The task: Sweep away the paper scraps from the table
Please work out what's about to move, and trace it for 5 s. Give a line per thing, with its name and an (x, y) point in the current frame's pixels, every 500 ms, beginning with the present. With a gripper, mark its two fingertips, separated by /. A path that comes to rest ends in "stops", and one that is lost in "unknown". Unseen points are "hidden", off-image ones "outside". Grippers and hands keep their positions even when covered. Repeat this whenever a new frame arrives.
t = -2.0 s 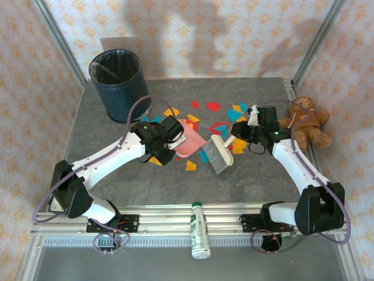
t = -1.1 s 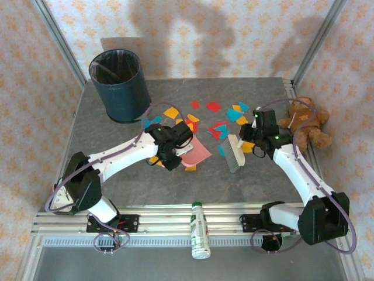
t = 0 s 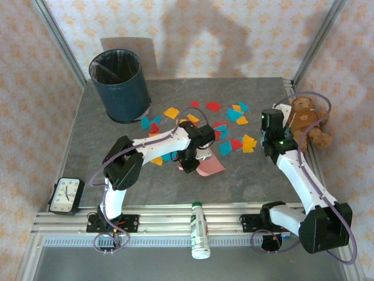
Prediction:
pink dustpan: (206, 161) (208, 161) (212, 160) (214, 157) stops
cream hand brush: (270, 138) (263, 141) (256, 142) (246, 145) (238, 147) (239, 152) (246, 147) (242, 146) (234, 147) (229, 148) (236, 147)
blue paper scrap: (226, 148) (226, 148) (225, 149) (220, 151) (215, 154) (209, 157) stops
red paper scrap: (236, 144) (235, 144) (233, 143) (227, 144) (222, 146) (217, 151) (216, 152) stops
orange paper scrap: (249, 143) (249, 143) (246, 144) (236, 147) (230, 147) (226, 152) (226, 152) (225, 152) (222, 154) stops
robot's left gripper: (186, 167)/(188, 170) (188, 167)/(190, 170) (192, 165)/(194, 168) stops
robot's right gripper: (276, 122)/(281, 124) (263, 121)/(268, 121) (251, 123)/(256, 122) (241, 127)/(245, 127) (236, 131)/(240, 130) (241, 135)/(245, 134) (247, 130)/(252, 130) (242, 129)/(247, 129) (235, 129)/(239, 129) (231, 131)/(235, 131) (240, 128)/(244, 128)

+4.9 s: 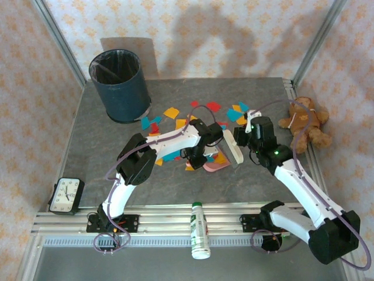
pink dustpan: (212, 157) (213, 153) (208, 137) (201, 113) (189, 91) (163, 68) (144, 56) (135, 53) (132, 54) (130, 54) (127, 52)
cream hand brush: (233, 148) (246, 144) (247, 144) (245, 146) (243, 148) (241, 149) (240, 150) stops
blue paper scrap: (209, 157) (209, 153) (204, 138) (195, 116) (183, 95) (160, 74) (143, 61) (134, 58) (130, 59) (128, 60) (124, 58)
red paper scrap: (213, 153) (214, 149) (208, 133) (199, 108) (187, 85) hidden hidden hidden hidden hidden hidden
orange paper scrap: (220, 157) (221, 152) (216, 134) (207, 110) (195, 86) (169, 67) (150, 57) (140, 55) (135, 57) (131, 57) (127, 55)
robot's left gripper: (192, 163)/(195, 167) (192, 162)/(194, 165) (188, 147)/(191, 150) (183, 131)/(186, 134) (173, 110)/(177, 112) (156, 91)/(160, 92) (144, 80)/(149, 80) (140, 75)/(143, 73) (140, 76)/(142, 74) (141, 74)/(143, 70) (141, 70)/(141, 67)
robot's right gripper: (237, 129)/(242, 129) (251, 126)/(255, 127) (253, 129)/(258, 129) (250, 131)/(255, 131) (247, 133)/(252, 133) (246, 133)/(250, 133) (245, 134)/(249, 134) stops

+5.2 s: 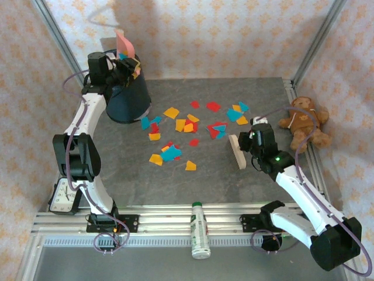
pink dustpan: (126, 50) (124, 50) (122, 49) (121, 49) (120, 48) (123, 64) (127, 85) (131, 104) (131, 109) (131, 111) (139, 113)
cream hand brush: (238, 152) (238, 152) (238, 152) (237, 151) (236, 151) (219, 152) (197, 154) (175, 156) (162, 156) (170, 157) (187, 155)
orange paper scrap: (156, 159) (156, 159) (156, 159) (156, 159) (156, 159) (156, 159) (156, 159) (156, 159) (156, 159) (159, 160) (177, 157)
large blue paper scrap: (171, 153) (171, 153) (171, 153) (171, 153) (171, 153) (171, 153) (171, 153) (171, 153) (171, 153) (174, 152) (183, 148)
robot's left gripper: (138, 67)/(138, 63) (138, 63)/(137, 59) (137, 61)/(136, 57) (136, 56)/(133, 52) (136, 61)/(134, 57) (138, 81)/(140, 78) (135, 109)/(140, 108) (131, 128)/(135, 128) (130, 133)/(135, 133) (130, 134)/(135, 134) (136, 136)/(140, 136)
robot's right gripper: (243, 135)/(247, 135) (243, 135)/(247, 136) (242, 135)/(247, 136) (242, 135)/(247, 136) (242, 135)/(247, 135) (237, 131)/(241, 132) (218, 128)/(221, 129) (188, 133)/(191, 134) (173, 133)/(176, 134) (181, 136)/(185, 137) (198, 134)/(202, 135)

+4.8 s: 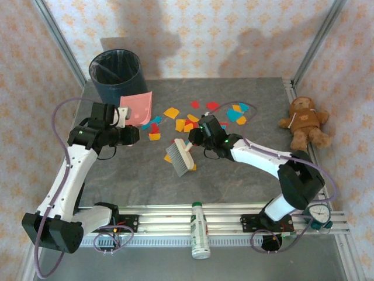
pink dustpan: (135, 112) (146, 116) (157, 121) (164, 134) (173, 151) (181, 165) (184, 167) (186, 167) (188, 168) (187, 166) (185, 164)
cream hand brush: (181, 156) (200, 153) (207, 153) (214, 148) (235, 150) (237, 156) (229, 156) (218, 156) (207, 156) (220, 147) (222, 145)
orange paper scrap: (170, 158) (190, 155) (198, 155) (199, 156) (199, 156) (199, 156) hidden hidden hidden hidden hidden
orange paper scrap: (191, 166) hidden hidden (209, 163) (209, 163) (209, 163) (206, 164) (202, 166) (198, 167) (195, 164) (194, 162)
large blue paper scrap: (183, 148) hidden hidden (207, 145) (208, 145) (208, 145) hidden hidden hidden (202, 145) (202, 145)
robot's left gripper: (134, 135)/(138, 135) (143, 139)/(147, 139) (148, 143)/(152, 144) (151, 152)/(154, 154) (155, 165)/(158, 167) (160, 174)/(162, 177) (161, 178)/(163, 181) (166, 177)/(168, 180) (167, 176)/(169, 179) (165, 174)/(167, 177) (164, 172)/(167, 175)
robot's right gripper: (192, 134)/(195, 135) (210, 132)/(215, 132) (213, 132)/(218, 133) (220, 129)/(224, 129) (238, 133)/(243, 133) (237, 136)/(242, 136) (226, 136)/(230, 136) (210, 137)/(214, 136) (209, 136)/(213, 135) (222, 129)/(227, 129) (217, 126)/(222, 125)

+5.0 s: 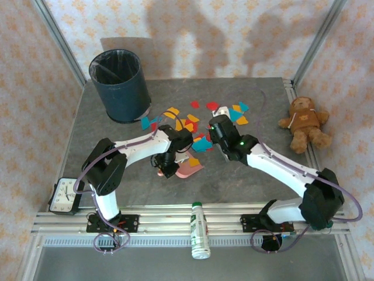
pink dustpan: (185, 164) (188, 161) (189, 161) (189, 161) (189, 161) (191, 161) (192, 160) (192, 158) (193, 151) (192, 133) (182, 105)
cream hand brush: (222, 145) (216, 148) (211, 152) (217, 149) (218, 147) (211, 146) (206, 147) (209, 146) (225, 140) (235, 142) (232, 146)
orange paper scrap: hidden hidden (185, 162) (185, 162) (185, 162) (185, 161) (186, 161) (186, 160) (187, 155) (185, 140) (180, 121)
orange paper scrap: (194, 162) (196, 160) (192, 163) (192, 164) (193, 165) (195, 165) (195, 166) (193, 165) (194, 158) (194, 141) (186, 112)
large blue paper scrap: (202, 145) (200, 147) (196, 153) (195, 155) (196, 155) (197, 155) (196, 157) (193, 158) (193, 150) (192, 131) (182, 103)
robot's left gripper: (164, 172)/(167, 175) (167, 170)/(170, 173) (168, 169)/(170, 173) (168, 169)/(170, 172) (169, 170)/(171, 173) (171, 169)/(173, 172) (173, 169)/(175, 172) (173, 169)/(175, 172) (173, 163)/(176, 167) (173, 150)/(177, 152) (168, 124)/(172, 126)
robot's right gripper: (217, 126)/(222, 125) (208, 129)/(213, 128) (205, 135)/(210, 133) (213, 132)/(218, 130) (214, 128)/(218, 127) (208, 128)/(212, 127) (202, 129)/(206, 128) (206, 127)/(211, 127) (227, 122)/(232, 122) (240, 126)/(245, 127) (235, 130)/(240, 130)

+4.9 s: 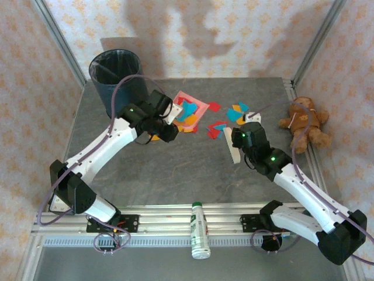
pink dustpan: (187, 112) (162, 77) (143, 60) (137, 56) (132, 52) (128, 48) (126, 49) (124, 49) (122, 48) (122, 48) (132, 63)
cream hand brush: (233, 145) (228, 149) (226, 150) (226, 151) (225, 151) (224, 152) (224, 152) (224, 152) (224, 152) (225, 152) (228, 150)
orange paper scrap: (190, 119) (169, 83) (151, 64) (144, 59) (136, 55) (129, 52) (124, 55) (121, 53) hidden hidden hidden
large blue paper scrap: (187, 110) (163, 76) (144, 61) (136, 58) (129, 54) (123, 52) hidden hidden hidden hidden hidden
robot's left gripper: (171, 132)/(175, 134) (157, 105)/(161, 106) (143, 87)/(148, 87) (137, 79)/(141, 77) (138, 72)/(141, 69) (139, 68)/(140, 65) (140, 67)/(141, 63) (139, 59)/(138, 55) (138, 57)/(136, 53) (136, 54)/(134, 50) (136, 64)/(136, 60)
robot's right gripper: (237, 129)/(242, 129) (232, 132)/(237, 132) (230, 133)/(235, 133) stops

